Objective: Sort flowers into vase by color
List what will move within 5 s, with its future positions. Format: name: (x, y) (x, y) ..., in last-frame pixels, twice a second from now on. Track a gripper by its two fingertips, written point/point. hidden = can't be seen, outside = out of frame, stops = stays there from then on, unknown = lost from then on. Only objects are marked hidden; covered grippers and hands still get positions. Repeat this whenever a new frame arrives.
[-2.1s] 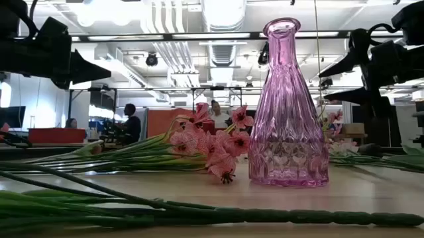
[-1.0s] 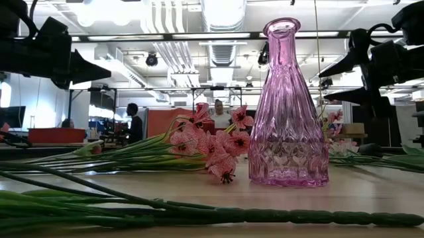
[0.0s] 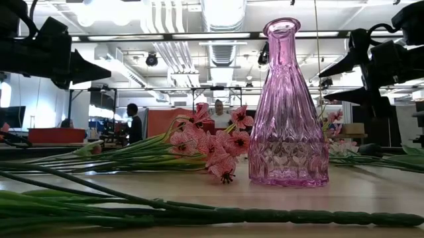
robot's left gripper: (111, 74)/(111, 74) (110, 50)/(110, 50) (105, 34)/(105, 34) (105, 34)/(105, 34) (109, 29)/(109, 29) (121, 39)/(121, 39) (128, 29)/(128, 29) (137, 23)/(137, 23) (150, 31)/(150, 31) (141, 28)/(141, 28) (134, 34)/(134, 34)
robot's right gripper: (326, 101)/(319, 83) (326, 99)/(319, 80) (352, 74)/(332, 71) (330, 41)/(320, 57) (317, 61)/(319, 74) (320, 71)/(330, 85) (334, 63)/(349, 82) (355, 68)/(369, 88) (324, 79)/(341, 94) (333, 112)/(361, 118) (325, 135)/(361, 142)

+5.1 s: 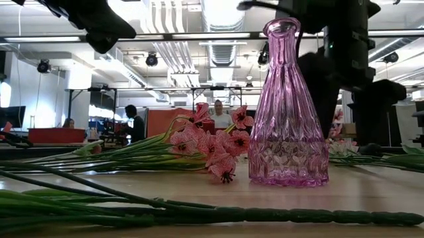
white flower bunch: (371, 157) (368, 158) (365, 159) (355, 143) (324, 97) (287, 51) (269, 17) (263, 17) (255, 16) (239, 14) (226, 12)
robot's left gripper: (134, 35)/(134, 35) (134, 34)/(134, 34) (134, 34)/(134, 34) (134, 35)/(134, 35) (136, 31)/(136, 31) outside outside outside (172, 6)/(172, 6) (165, 41)/(165, 41) (153, 43)/(153, 43)
robot's right gripper: (328, 142)/(364, 147) (327, 166)/(366, 167) (335, 171)/(355, 171) (328, 157)/(331, 157) (300, 91)/(301, 91) (262, 37)/(262, 37) (265, 17)/(265, 18) (261, 2)/(261, 2) outside outside (218, 2)/(218, 2)

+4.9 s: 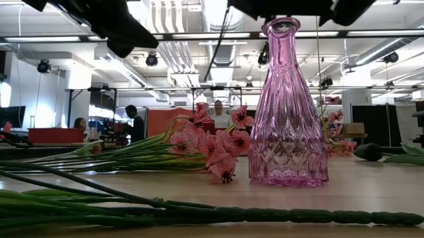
white flower bunch: (227, 12) (222, 14) (218, 16) (213, 19) (214, 19) (221, 9) (216, 19) (217, 19) (217, 19) (217, 20) (215, 25)
robot's left gripper: (156, 44)/(156, 44) (148, 44)/(148, 44) (145, 50)/(145, 50) (146, 51)/(146, 51) (148, 53)/(148, 53) (151, 47)/(151, 47) (153, 58)/(153, 58) stops
robot's right gripper: (225, 2)/(225, 2) (204, 6)/(204, 6) (211, 7)/(211, 7) (211, 17)/(211, 17) (213, 15)/(213, 15) outside (213, 14)/(213, 14) (215, 16)/(215, 16) (215, 17)/(215, 17) (215, 18)/(215, 18) (212, 27)/(213, 27)

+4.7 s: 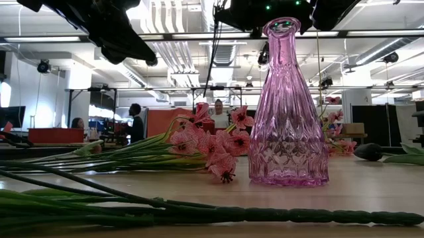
white flower bunch: (217, 20) (215, 28) (214, 32) (209, 55) (205, 73) (209, 73) (212, 73) (215, 73) (216, 77) stops
robot's left gripper: (153, 58)/(153, 58) (154, 58)/(154, 58) (154, 58)/(154, 58) (154, 58)/(154, 58) (154, 57)/(154, 57) (157, 53)/(157, 53) (160, 53)/(160, 53) (143, 49)/(143, 49) (107, 89)/(107, 89) (112, 126)/(112, 126) (142, 142)/(141, 142)
robot's right gripper: (215, 17)/(216, 17) (212, 27)/(212, 27) (211, 32)/(213, 33) (211, 45)/(219, 51) (228, 51)/(239, 62) (256, 49)/(266, 62) (282, 26)/(288, 53) (323, 75)/(332, 89) (334, 93)/(342, 103) (323, 91)/(332, 102) (317, 89)/(326, 101)

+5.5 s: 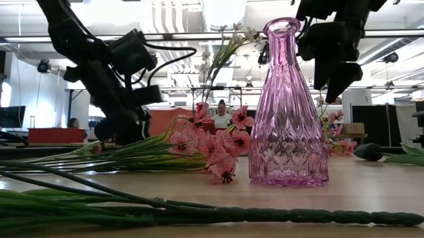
single long-stemmed tulip: hidden hidden (170, 48) hidden hidden (281, 3) (281, 3) (281, 3) (288, 4) (285, 38) (284, 58)
robot's left gripper: (155, 159)/(152, 162) (152, 163)/(152, 163) (152, 94)/(152, 94) outside outside outside outside outside outside outside (178, 55)/(173, 33)
robot's right gripper: (318, 89)/(328, 101) (323, 86)/(330, 99) (329, 80)/(331, 94) (316, 64)/(313, 86) (316, 53)/(312, 76) (316, 51)/(311, 74) (316, 51)/(311, 74) (316, 51)/(311, 74) (316, 51)/(311, 74) (320, 57)/(321, 81) (371, 92)/(384, 104)

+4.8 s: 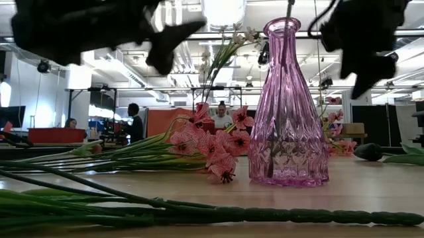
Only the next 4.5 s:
pink speckled lily bunch: (142, 151) (142, 151) (142, 151) (142, 151) (141, 150) (130, 118) (106, 41) (142, 9) (178, 7) (199, 12)
robot's left gripper: (203, 22)/outside (133, 93)/(125, 77) (131, 113)/(115, 102) (131, 153)/(117, 162) (124, 164)/(119, 169) (115, 156)/(114, 156) (152, 13)/(152, 13) outside outside outside
robot's right gripper: (347, 81)/(357, 98) (371, 94)/(385, 104) (364, 94)/(378, 104) (365, 94)/(377, 105) (365, 94)/(377, 105) (365, 94)/(376, 105) (348, 89)/(357, 101) (328, 80)/(336, 95) (317, 78)/(326, 91) (315, 76)/(324, 90)

